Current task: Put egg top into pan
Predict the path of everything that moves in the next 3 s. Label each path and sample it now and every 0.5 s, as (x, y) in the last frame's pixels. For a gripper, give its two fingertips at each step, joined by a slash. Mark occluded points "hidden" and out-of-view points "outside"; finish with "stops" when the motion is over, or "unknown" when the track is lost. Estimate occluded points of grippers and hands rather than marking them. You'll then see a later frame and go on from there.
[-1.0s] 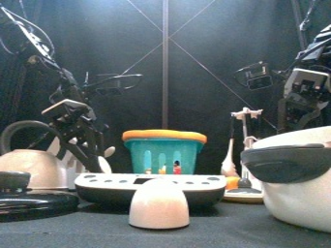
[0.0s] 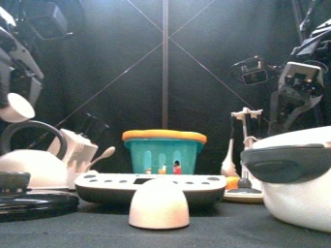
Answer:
robot's left gripper: (6, 108)/outside outside outside outside outside outside outside
robot's right gripper: (267, 131)/(270, 143) (262, 135)/(265, 146) (261, 136)/(264, 147) (260, 137)/(263, 146) (261, 141)/(263, 149) stops

